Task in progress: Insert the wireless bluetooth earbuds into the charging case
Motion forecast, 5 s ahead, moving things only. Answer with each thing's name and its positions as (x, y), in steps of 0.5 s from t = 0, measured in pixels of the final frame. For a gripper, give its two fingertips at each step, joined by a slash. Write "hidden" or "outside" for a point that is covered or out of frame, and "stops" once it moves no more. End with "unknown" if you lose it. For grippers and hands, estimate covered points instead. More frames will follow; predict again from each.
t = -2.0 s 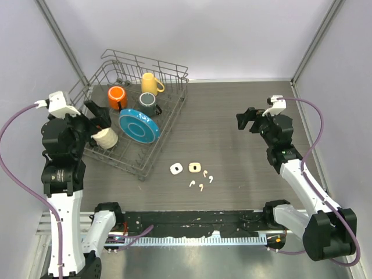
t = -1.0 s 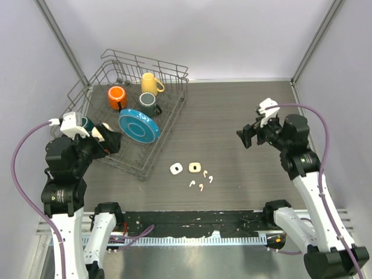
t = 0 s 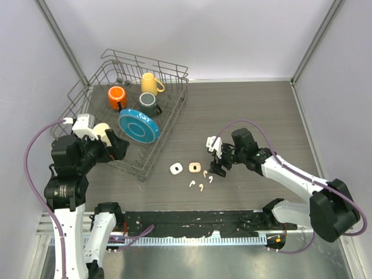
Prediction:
beige charging case: (195, 167) (195, 167) (195, 167) (194, 167) (194, 166) (194, 166) (194, 165) (194, 158) (191, 149) stops
robot's left gripper: (107, 143)/(128, 141) (112, 147)/(132, 145) (113, 148)/(132, 146) (113, 148)/(132, 146) (112, 148)/(132, 146) (115, 148)/(134, 146) (117, 148)/(135, 147) (126, 144)/(141, 140) (140, 140)/(153, 137) (166, 142)/(180, 143) (182, 150)/(194, 153)
robot's right gripper: (209, 171)/(212, 155) (201, 169)/(202, 153) (199, 173)/(198, 159) (196, 172)/(196, 159) (196, 171)/(196, 160) (196, 172)/(195, 159) (195, 170)/(195, 160) (194, 161)/(196, 151) (190, 154)/(194, 142) (186, 158)/(191, 147) (187, 155)/(192, 144)

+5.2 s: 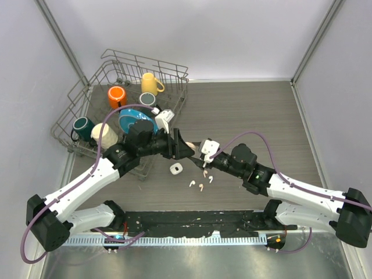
beige charging case: (189, 148) (186, 148) (182, 147) (177, 146) stops
robot's left gripper: (186, 150)/(194, 152) (189, 150)/(191, 150) (172, 145)/(175, 146) (177, 146)/(180, 149) (177, 144)/(179, 147) (176, 144)/(178, 148) (176, 144)/(178, 147) (175, 143)/(178, 146) (173, 141)/(179, 149) (174, 143)/(178, 148) (176, 143)/(181, 151)
robot's right gripper: (187, 155)/(192, 143) (186, 156)/(193, 141) (189, 135)/(205, 128) (198, 135)/(201, 144) (187, 137)/(188, 148) (178, 138)/(178, 149) (176, 138)/(175, 148) stops

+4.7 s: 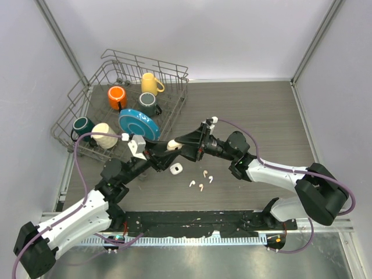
beige charging case: (174, 145) (174, 146) (174, 145) (171, 149) (167, 152) (164, 155) (166, 156) (167, 156) (168, 155) (170, 156) (167, 154)
robot's left gripper: (175, 142)/(180, 150) (176, 143)/(181, 151) (178, 144)/(180, 148) (176, 145)/(178, 149) (162, 152)/(165, 156) (168, 154)/(171, 158) (171, 155)/(173, 159) (173, 155)/(175, 159) (172, 154)/(174, 158) (174, 157)/(176, 162) (171, 154)/(173, 159)
robot's right gripper: (175, 140)/(173, 149) (175, 141)/(173, 149) (175, 141)/(173, 150) (175, 141)/(173, 151) (178, 147)/(187, 147) (175, 158)/(185, 152) (174, 159)/(186, 153) (173, 157)/(185, 152) (172, 156)/(184, 152) (171, 145)/(181, 144) (173, 149)/(181, 150)

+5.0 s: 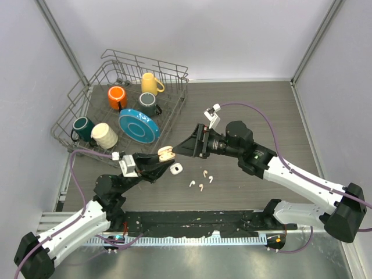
beige charging case: (166, 154) (167, 153) (169, 151) (168, 151) (167, 151) (163, 153) (158, 156) stops
robot's left gripper: (171, 154)/(173, 159) (172, 153)/(175, 158) (174, 152)/(176, 157) (174, 152)/(176, 156) (174, 152)/(176, 156) (167, 153)/(170, 157) (163, 156)/(165, 160) stops
robot's right gripper: (173, 150)/(181, 151) (169, 152)/(175, 155) (168, 155)/(172, 157) (169, 154)/(171, 156) (169, 154)/(172, 156) (181, 148)/(190, 149) (205, 156)/(213, 158) (202, 174)/(210, 174) (201, 182)/(208, 182) stops

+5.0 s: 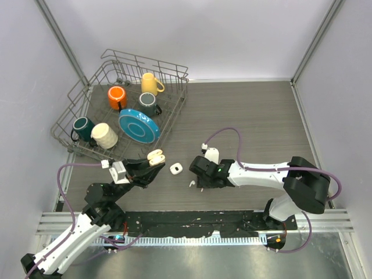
beige earbud: (201, 187) (201, 187) (201, 187) (201, 187) (200, 184) (196, 170) (191, 156) (185, 149) (175, 152) (166, 154) (167, 153)
robot's right gripper: (200, 183)/(207, 183) (199, 184)/(206, 184) (199, 185)/(206, 184) (199, 185)/(205, 185) (200, 185)/(204, 185) (200, 178)/(204, 178) (199, 149)/(203, 148) (180, 148)/(184, 145) (169, 153)/(173, 150) stops

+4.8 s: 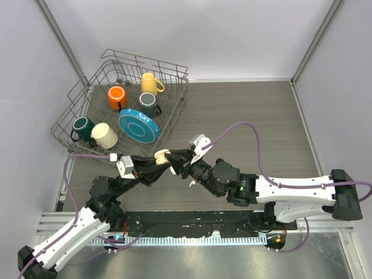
robot's right gripper: (166, 153)/(170, 150) (166, 153)/(170, 150) (166, 154)/(170, 150) (167, 156)/(171, 152) (164, 157)/(169, 152) (159, 148)/(175, 138) (166, 151)/(177, 146) (164, 156)/(174, 154) (160, 157)/(168, 157) (159, 158)/(163, 159) (159, 158)/(164, 159)

